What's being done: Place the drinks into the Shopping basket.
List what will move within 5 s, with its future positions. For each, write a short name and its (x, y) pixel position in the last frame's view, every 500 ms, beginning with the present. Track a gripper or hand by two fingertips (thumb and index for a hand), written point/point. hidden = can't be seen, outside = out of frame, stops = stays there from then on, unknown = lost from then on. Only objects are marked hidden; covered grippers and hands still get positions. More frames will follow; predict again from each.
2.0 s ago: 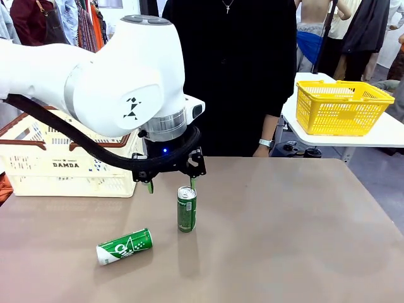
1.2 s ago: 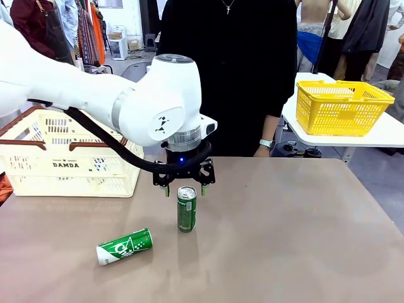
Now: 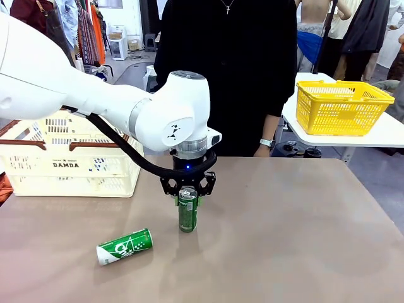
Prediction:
green soda can: (187, 209) (174, 186) (153, 163) (118, 152) (107, 133) (99, 102) (109, 111) (108, 120) (108, 131) (108, 140) (108, 150)
human hand on the left: outside outside outside (179, 163)/(174, 172) (179, 163)/(174, 172) (179, 164)/(174, 173) (180, 164)/(175, 173) (181, 164)/(177, 173) (186, 165)/(181, 173) (192, 165)/(188, 174) (198, 165)/(194, 174)
human hand on the right: (252, 165)/(255, 175) (252, 164)/(254, 174) (251, 163)/(253, 173) (249, 164)/(251, 173) (248, 165)/(251, 174) (249, 166)/(251, 176) (250, 168)/(252, 177) (252, 168)/(254, 178) (258, 169)/(260, 178) (266, 169)/(268, 178) (271, 168)/(273, 177)
robot's left gripper: (198, 203)/(178, 202) (197, 201)/(178, 201) (165, 151)/(142, 150) (124, 150)/(98, 150) (119, 134)/(94, 135) (107, 88)/(88, 91) (116, 110)/(99, 112) (116, 114)/(99, 116) (114, 125)/(98, 127) (115, 134)/(100, 136) (115, 139)/(98, 141)

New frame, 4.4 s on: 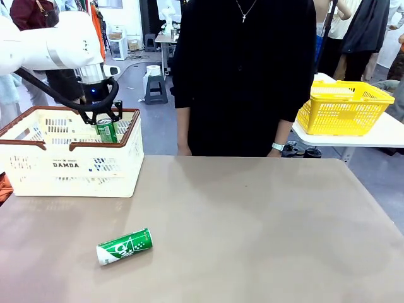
green soda can: (109, 138) (108, 146) (108, 163) (108, 163) (108, 163) (108, 163) (108, 163) (108, 163) (108, 163) hidden hidden
human hand on the left: (191, 165)/(187, 174) (198, 165)/(194, 174) (199, 164)/(194, 173) (196, 162)/(191, 171) (186, 160)/(182, 170) (177, 162)/(173, 172) (167, 164)/(163, 173) (163, 166)/(160, 174) (161, 167)/(157, 175) (168, 166)/(165, 175) (176, 165)/(172, 174)
human hand on the right: (265, 169)/(267, 179) (271, 168)/(273, 177) (270, 168)/(272, 177) (267, 167)/(269, 177) (259, 169)/(261, 178) (249, 168)/(251, 178) (240, 168)/(242, 177) (236, 167)/(238, 176) (233, 165)/(236, 174) (238, 164)/(241, 173) (244, 163)/(247, 172)
robot's left gripper: (115, 132)/(100, 133) (115, 139)/(99, 141) (119, 133)/(93, 136) (115, 113)/(88, 118) (84, 81)/(65, 102) (22, 117)/(28, 149) (24, 118)/(30, 149) (24, 118)/(31, 149) (24, 118)/(31, 149) (52, 137)/(44, 160) (117, 196)/(85, 207)

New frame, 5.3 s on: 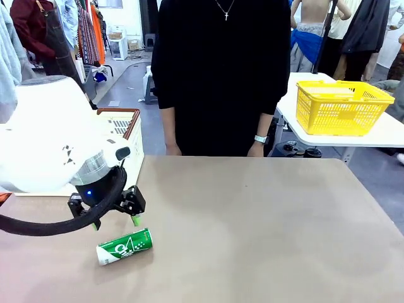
green and white soda can: (124, 247) (124, 247) (124, 247) (124, 247) (124, 247) (124, 247) (124, 247) (125, 249) (124, 249) (114, 225) (85, 207)
human hand on the right: (247, 162)/(250, 172) (250, 163)/(252, 172) (251, 164)/(253, 174) (249, 165)/(252, 175) (255, 167)/(258, 177) (256, 172)/(258, 181) (256, 170)/(259, 180) (254, 168)/(256, 178) (251, 166)/(252, 175) stops
robot's left gripper: (136, 222)/(100, 225) (133, 213)/(97, 218) (127, 224)/(99, 213) (114, 234)/(114, 207) (111, 238)/(122, 211) (126, 244)/(126, 219) (124, 266)/(123, 240) (123, 270)/(123, 246) (124, 264)/(123, 249) (117, 241)/(113, 229) (64, 194)/(48, 193)

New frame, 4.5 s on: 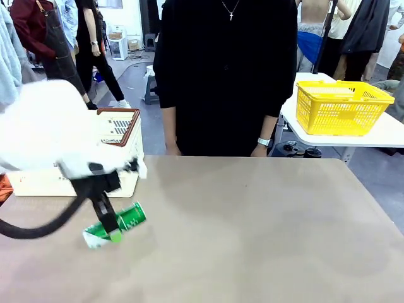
green and white soda can: (114, 225) (85, 207) (56, 188) (53, 128) (56, 107) (60, 116) (66, 120) (69, 130) (70, 141) (71, 161) (71, 172)
human hand on the left: (180, 164)/(175, 173) (178, 163)/(174, 172) (176, 162)/(172, 171) (175, 162)/(171, 171) (173, 160)/(169, 170) (174, 159)/(169, 169) (176, 160)/(171, 170) (174, 160)/(170, 169) (172, 159)/(168, 169) stops
human hand on the right: (250, 165)/(252, 174) (252, 163)/(254, 173) (253, 162)/(256, 172) (254, 161)/(256, 171) (257, 158)/(260, 168) stops
robot's left gripper: (117, 241)/(113, 229) (64, 194)/(48, 193) (70, 197)/(53, 196) (62, 131)/(42, 136) (72, 107)/(54, 111) (72, 113)/(55, 116) (78, 121)/(62, 123) (79, 136)/(64, 137) (83, 146)/(68, 147) (85, 143)/(67, 146) (84, 130)/(60, 135)

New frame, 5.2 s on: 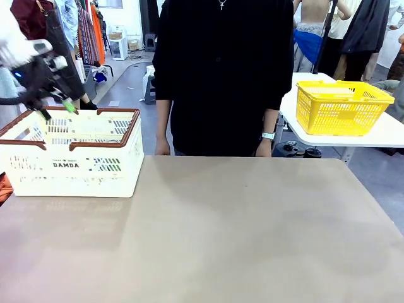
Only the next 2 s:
human hand on the left: (169, 158)/(165, 167) (164, 158)/(160, 167) (157, 160)/(153, 169) (151, 163)/(147, 172) (148, 164)/(145, 173)
human hand on the right: (256, 160)/(259, 170) (250, 161)/(253, 170) (244, 162)/(247, 171) (238, 162)/(241, 172) (236, 161)/(239, 170)
robot's left gripper: (73, 115)/(51, 121) (17, 86)/(18, 107) outside outside outside

